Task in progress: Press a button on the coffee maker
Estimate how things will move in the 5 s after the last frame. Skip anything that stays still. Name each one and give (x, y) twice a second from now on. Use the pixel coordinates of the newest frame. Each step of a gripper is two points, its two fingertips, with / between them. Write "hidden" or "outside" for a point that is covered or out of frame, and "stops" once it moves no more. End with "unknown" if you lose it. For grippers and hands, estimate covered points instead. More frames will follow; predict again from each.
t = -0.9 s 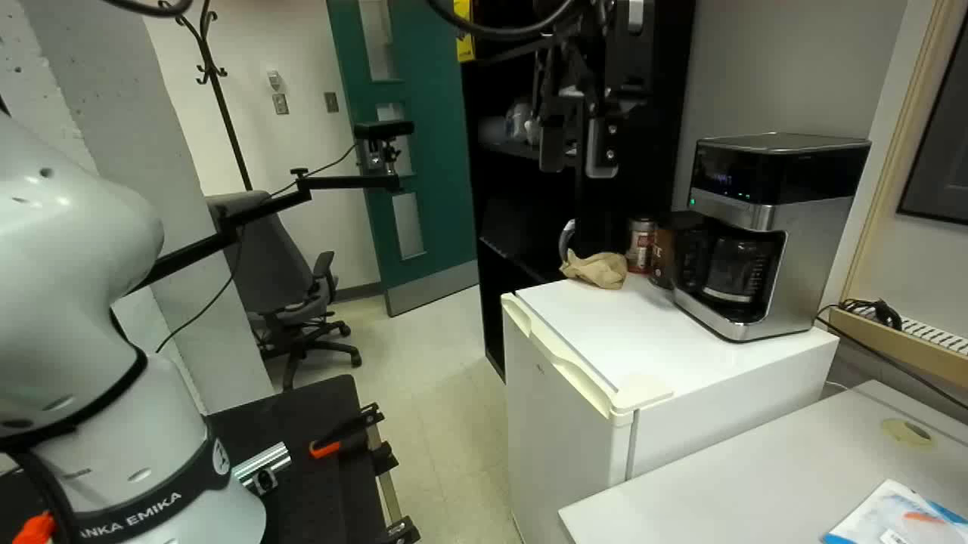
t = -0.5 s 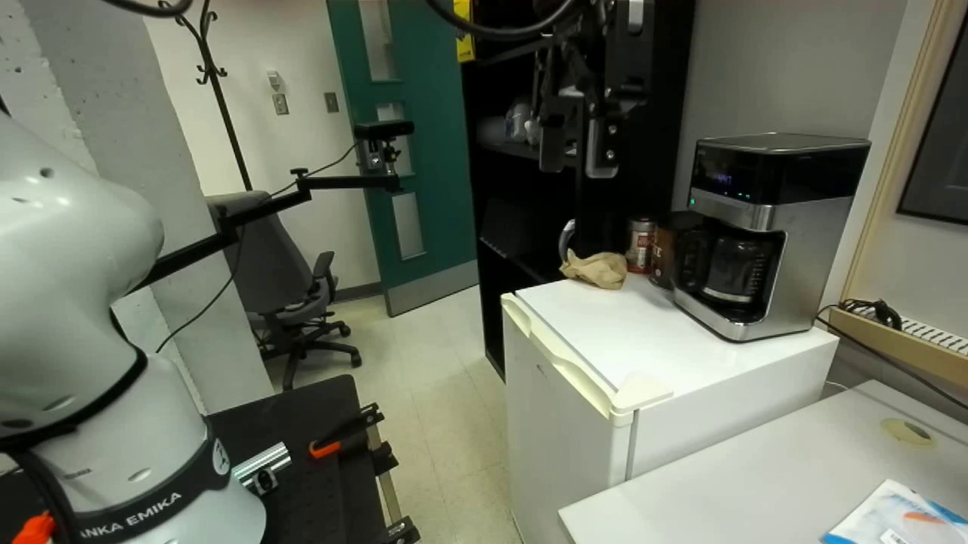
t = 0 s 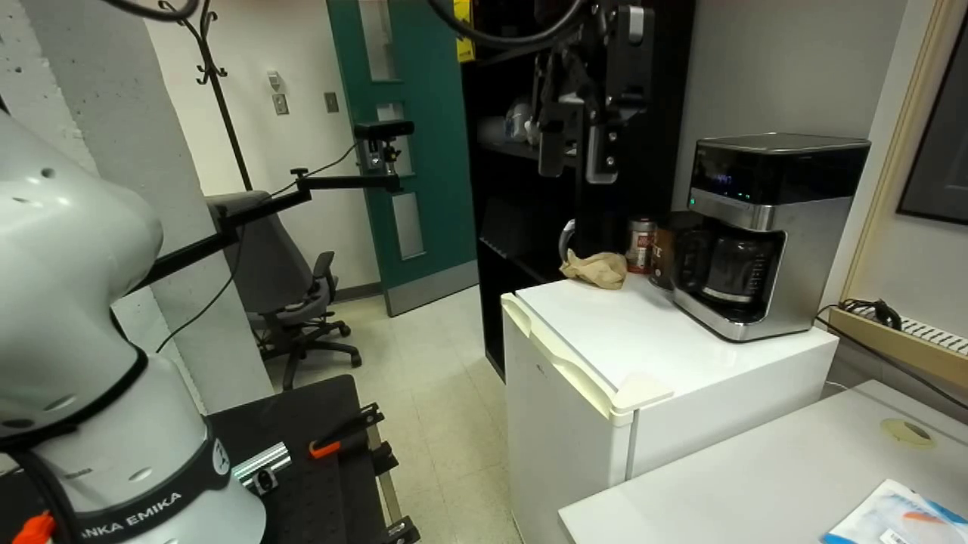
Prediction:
gripper: (602, 187)/(555, 181) (646, 223)/(585, 223) (698, 225)/(636, 236) (724, 223)/(704, 231) (739, 212)/(739, 212) (740, 209)/(740, 209) (742, 210)/(742, 210) (749, 206)/(749, 207) (748, 208)/(748, 208) stops

